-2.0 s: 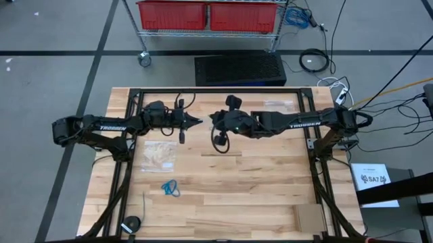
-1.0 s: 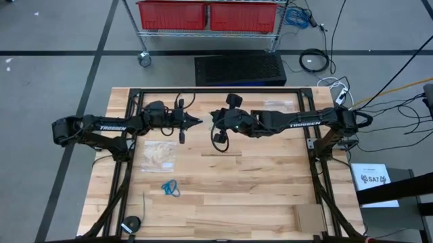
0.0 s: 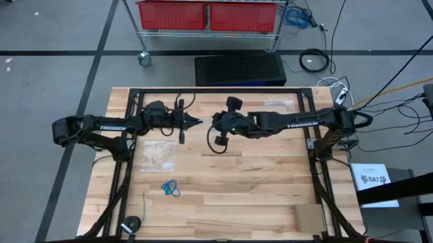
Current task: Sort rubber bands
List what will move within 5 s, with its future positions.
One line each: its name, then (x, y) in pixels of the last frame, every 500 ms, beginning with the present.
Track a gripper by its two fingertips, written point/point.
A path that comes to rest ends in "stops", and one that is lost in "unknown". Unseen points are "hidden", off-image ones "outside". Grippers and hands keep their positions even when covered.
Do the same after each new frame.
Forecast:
clear bag with green rubber bands: (213, 124) (214, 124) (214, 124) (214, 124) (208, 117) (208, 111) (208, 116) stops
clear zip bag: (280, 113) (280, 113) (280, 113) (280, 113) (280, 113) (280, 113) (280, 113) (280, 113) (280, 113) (277, 114) (267, 117)
robot's left gripper: (202, 121)/(202, 121) (202, 121)/(202, 121) (202, 121)/(202, 121) (201, 120)/(201, 120) (199, 115)/(199, 115) (198, 106)/(200, 112) (196, 104)/(199, 111) (199, 111)/(201, 119) (200, 112)/(201, 119) (200, 112)/(201, 119) (203, 117)/(203, 125)
robot's right gripper: (214, 117)/(214, 117) (214, 124)/(214, 124) (211, 126)/(213, 119) (227, 132)/(229, 125) (244, 141)/(244, 140) (266, 133)/(268, 127) (279, 132)/(280, 125) (268, 130)/(268, 130) (275, 130)/(276, 123) (274, 126)/(275, 124) (252, 128)/(252, 128)

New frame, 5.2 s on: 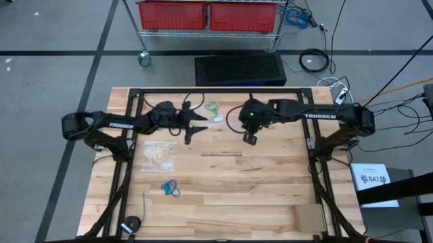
clear zip bag: (264, 117) (250, 126) (239, 132) (238, 132) (234, 131) (232, 130) (232, 130) (233, 132) (233, 132) (236, 133) (238, 134)
robot's left gripper: (207, 120)/(207, 128) (217, 129)/(216, 137) (220, 130)/(219, 137) (220, 134)/(220, 134) (220, 134)/(220, 134) (220, 132)/(220, 132) (219, 127)/(219, 127) (220, 132)/(219, 136) (225, 130)/(224, 136) (225, 135)/(225, 135) (223, 129)/(223, 129)
robot's right gripper: (242, 128)/(242, 128) (230, 136)/(230, 136) (229, 138)/(229, 138) (228, 137)/(228, 137) (222, 135)/(224, 130) (223, 134)/(223, 134) (229, 137)/(229, 137) (226, 136)/(227, 136) (226, 136)/(226, 136) (227, 136)/(227, 136) (235, 140)/(235, 140)

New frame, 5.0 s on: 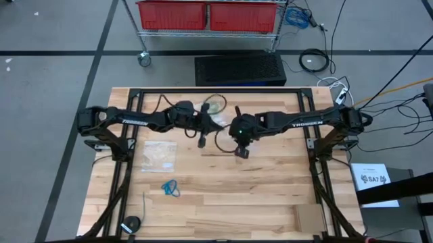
clear zip bag: (238, 134) (236, 133) (235, 133) (234, 133) (234, 133) (234, 132) (231, 127) (225, 124) (220, 124) stops
robot's left gripper: (223, 129)/(223, 129) (221, 131)/(221, 132) (225, 134)/(224, 141) (226, 135)/(226, 136) (226, 136)/(226, 136) (226, 133)/(226, 133) (223, 123)/(223, 123) (218, 117)/(218, 117) (211, 124)/(211, 124) stops
robot's right gripper: (235, 140)/(235, 140) (234, 140)/(235, 140) (230, 139)/(230, 139) (228, 139)/(228, 138) (228, 139)/(230, 134) (230, 136)/(230, 136) (238, 140)/(238, 140) (248, 145)/(248, 144) (229, 132)/(230, 130) (223, 126)/(223, 126) (220, 124)/(220, 124)

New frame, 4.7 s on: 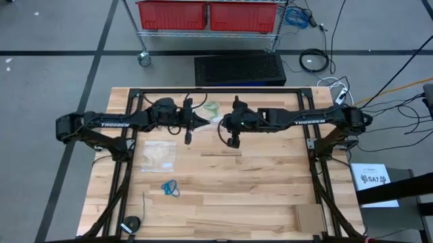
clear zip bag: (217, 125) (217, 125) (216, 126) (211, 124) (206, 122) (195, 116) (181, 101) (172, 91) stops
robot's left gripper: (209, 123)/(209, 123) (210, 122)/(210, 122) (208, 124)/(208, 124) (208, 120)/(208, 120) (199, 120)/(199, 120) (188, 112)/(188, 112) (172, 97)/(172, 97) (160, 91)/(160, 91) stops
robot's right gripper: (222, 125)/(222, 125) (217, 128)/(217, 128) (210, 127)/(212, 121) (205, 125)/(205, 125) (197, 128)/(199, 121) (198, 126)/(200, 118) (198, 123)/(200, 114) (178, 129)/(181, 120) (170, 125)/(174, 116) (177, 125)/(179, 119) (186, 134)/(186, 134)

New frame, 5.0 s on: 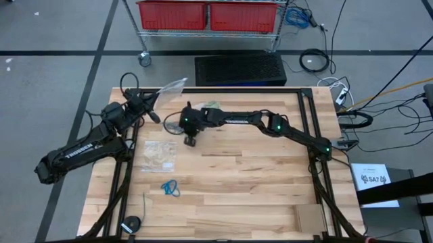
gray rubber band: (174, 126) (192, 139) (205, 145) stops
gray rubber band: (179, 125) (204, 142) (225, 151) (229, 151) (235, 146) (245, 138) (243, 142) (239, 146) (237, 147) (239, 142) (242, 141)
gray rubber band: (181, 124) (206, 141) (227, 148) (236, 146) (244, 139) hidden hidden hidden (231, 137) (237, 131) (245, 128)
robot's right gripper: (186, 134)/(186, 134) (216, 148)/(216, 148) (243, 146)/(243, 146) (254, 149)/(254, 149) (254, 130)/(254, 130) (258, 123)/(258, 123) (229, 149)/(229, 149) (230, 147)/(230, 147) (224, 126)/(224, 126) (244, 112)/(244, 112) (264, 120)/(264, 120)

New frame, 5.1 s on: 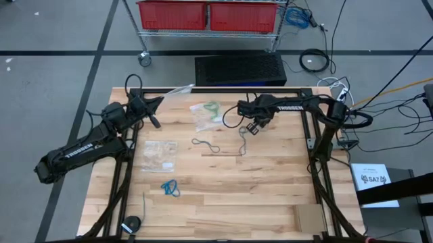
clear zip bag: (176, 97) (176, 97) (177, 98) (177, 98) (178, 99) (183, 101) (187, 105) (190, 108) stops
gray rubber band: (243, 141) (243, 141) (243, 141) (241, 140) (242, 136) (253, 128) stops
gray rubber band: (246, 127) hidden hidden hidden hidden hidden (201, 101) (200, 98) (198, 98) (195, 99) (196, 101)
robot's left gripper: (164, 98)/(164, 98) (165, 98)/(165, 98) (166, 98)/(166, 98) (166, 99)/(166, 99) (167, 99)/(167, 99) (173, 101)/(173, 101) (177, 104)/(177, 104) (181, 105)/(181, 105) stops
robot's right gripper: (263, 121)/(264, 120) (245, 136)/(251, 130) (243, 138)/(248, 134) (242, 139)/(242, 139) (227, 135)/(227, 135) (207, 113)/(207, 113) (197, 89)/(197, 89) (197, 86)/(197, 86) (195, 90)/(195, 90) (196, 100)/(196, 100) (199, 103)/(199, 103)

